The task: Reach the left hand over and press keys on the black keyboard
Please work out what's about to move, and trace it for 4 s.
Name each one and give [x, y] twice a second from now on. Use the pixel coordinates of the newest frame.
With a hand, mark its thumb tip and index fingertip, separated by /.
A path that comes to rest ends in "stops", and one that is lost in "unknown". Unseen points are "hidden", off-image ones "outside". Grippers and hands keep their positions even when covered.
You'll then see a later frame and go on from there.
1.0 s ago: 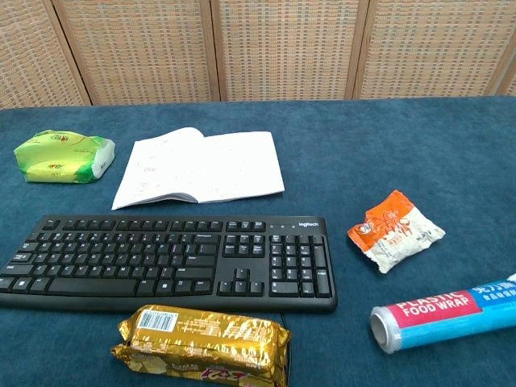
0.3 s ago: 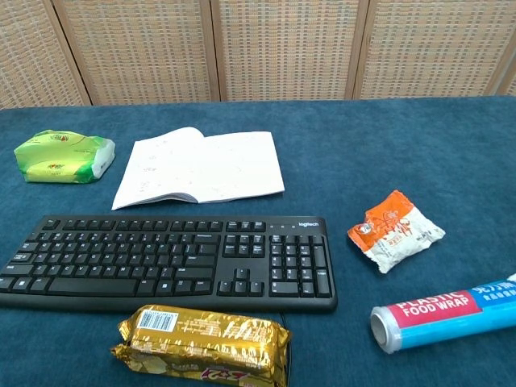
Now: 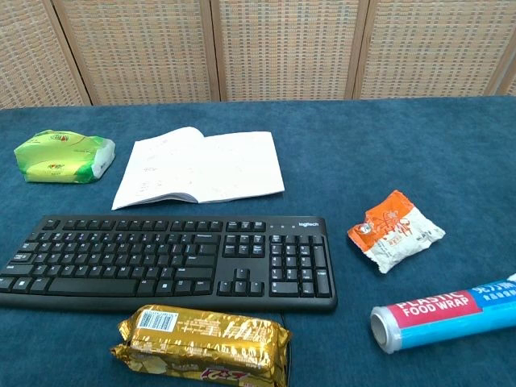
left robot hand: outside outside [0, 184]/[23, 162] [8, 221]/[63, 206] [18, 239]/[75, 227] [22, 242]/[77, 231] [27, 246]/[80, 235] [30, 247]/[82, 236] [32, 245]/[83, 235]

